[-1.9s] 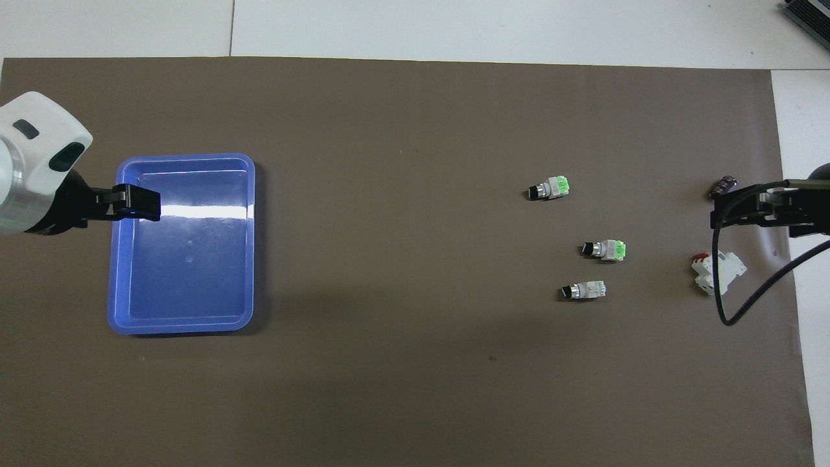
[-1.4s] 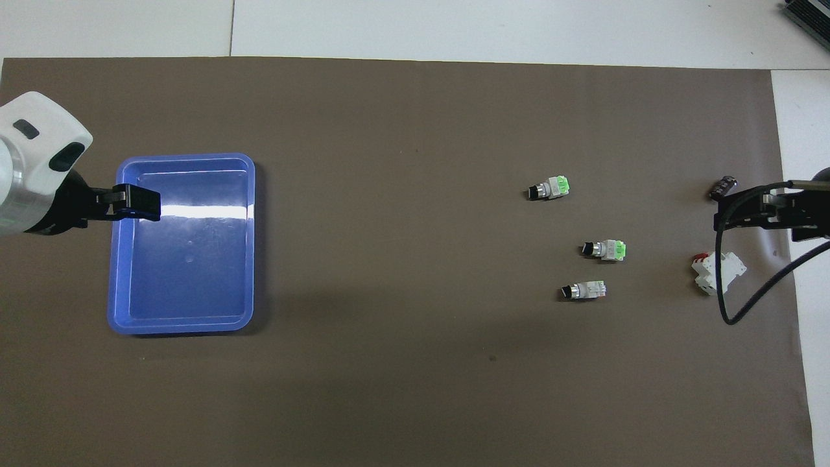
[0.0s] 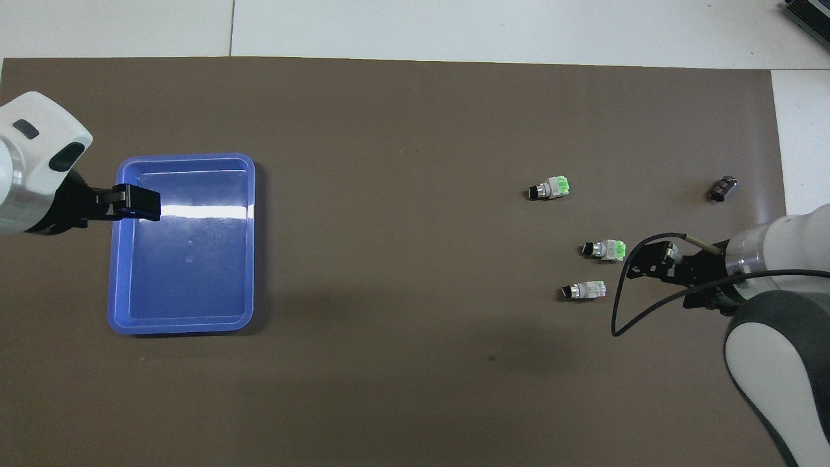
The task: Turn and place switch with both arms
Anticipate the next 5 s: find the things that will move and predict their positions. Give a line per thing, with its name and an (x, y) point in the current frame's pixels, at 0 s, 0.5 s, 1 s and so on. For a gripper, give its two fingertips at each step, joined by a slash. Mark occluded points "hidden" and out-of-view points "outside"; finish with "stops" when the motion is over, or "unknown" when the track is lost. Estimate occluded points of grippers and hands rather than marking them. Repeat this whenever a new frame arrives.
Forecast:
white and green switch with black knob: (584, 291) (584, 291) (584, 291) (584, 291) (584, 291) (584, 293) (559, 291) (493, 279) (443, 271) (395, 279) (364, 293)
robot's left gripper: (153, 212)/(84, 219) (153, 212)/(84, 219) (153, 212)/(84, 219) (153, 212)/(84, 219) (153, 212)/(84, 219) (153, 212)/(84, 219) (153, 212)/(84, 219) (153, 212)/(84, 219) (153, 212)/(84, 219) (153, 212)/(84, 219) (167, 221)/(97, 225)
robot's right gripper: (682, 300)/(630, 272) (668, 275)/(623, 298) (642, 260)/(631, 311) (604, 270)/(607, 319) (587, 267)/(592, 312) (582, 281)/(585, 302) (557, 279)/(563, 295) (488, 265)/(492, 283) (444, 256)/(444, 277) (398, 265)/(395, 288) (367, 279)/(364, 304)

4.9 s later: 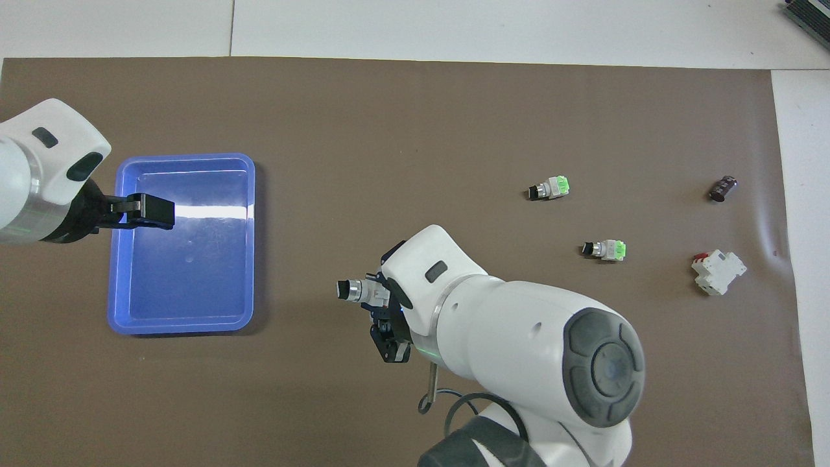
white and green switch with black knob: (366, 292) (357, 296) (350, 299) (343, 299) (340, 296) stops
robot's left gripper: (165, 220)/(95, 224) (191, 221)/(126, 235) (252, 222)/(202, 265) (316, 262)/(295, 284) (317, 286)/(304, 298) (318, 299)/(306, 311) (312, 295)/(302, 305) (310, 282)/(302, 290) (314, 282)/(307, 291) stops
robot's right gripper: (370, 277)/(367, 301) (363, 282)/(359, 306) (362, 282)/(358, 306) (348, 283)/(343, 308) stops

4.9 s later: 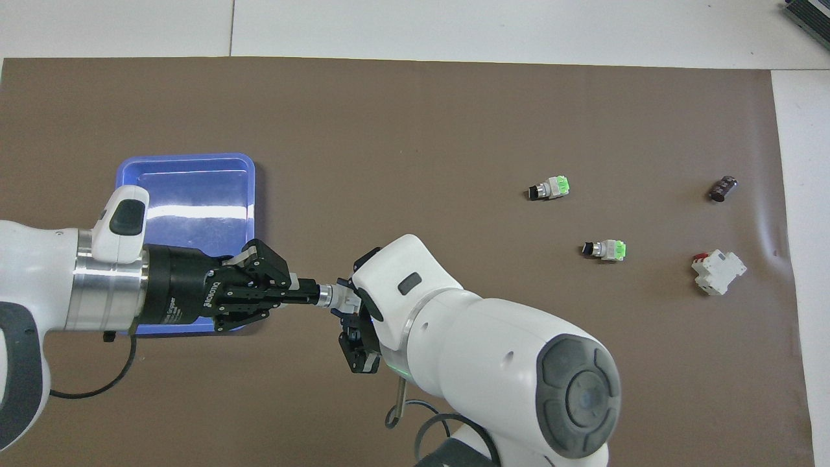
white and green switch with black knob: (335, 297) (335, 298) (339, 291) (342, 283) (342, 279) (342, 276) (342, 269) (340, 264) (331, 263) (296, 272) (246, 285)
robot's left gripper: (313, 287)/(310, 292) (312, 289)/(309, 295) (313, 283)/(312, 290) (317, 277)/(317, 285) (316, 272)/(317, 279) (316, 269)/(318, 276) (318, 259)/(320, 265) (317, 255)/(320, 261) (305, 256)/(308, 262) (272, 267)/(275, 273) (217, 279)/(219, 285)
robot's right gripper: (342, 282)/(337, 307) (342, 283)/(337, 308) (345, 276)/(339, 301) (349, 271)/(343, 295) (349, 265)/(343, 290) (349, 262)/(343, 287) (350, 251)/(338, 302) (353, 248)/(337, 316) (356, 250)/(340, 319) (491, 186)/(462, 248) (600, 157)/(554, 198)

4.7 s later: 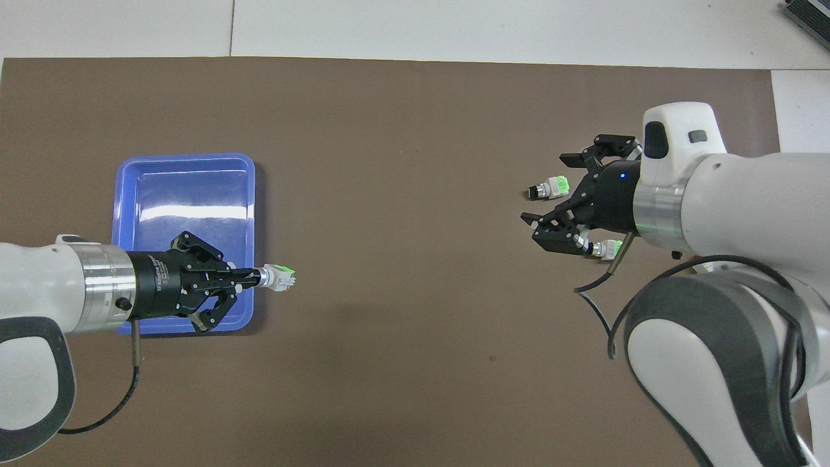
white and green switch with black knob: (272, 278) (223, 292) (200, 294) stops
robot's left gripper: (250, 273)/(252, 278) (201, 286)/(202, 292) (179, 290)/(180, 295) (177, 283)/(177, 289) (166, 253)/(165, 297) (125, 208)/(104, 265) (117, 198)/(70, 236) (89, 170)/(18, 181) (79, 155)/outside (46, 205)/outside (63, 220)/outside
robot's right gripper: (559, 162)/(523, 216) (637, 158)/(579, 185) (704, 189)/(637, 191) (829, 220)/(751, 205) (800, 225)/(725, 213) (798, 229)/(723, 217) (811, 228)/(735, 219) (809, 231)/(733, 222) (810, 232)/(734, 224) stops

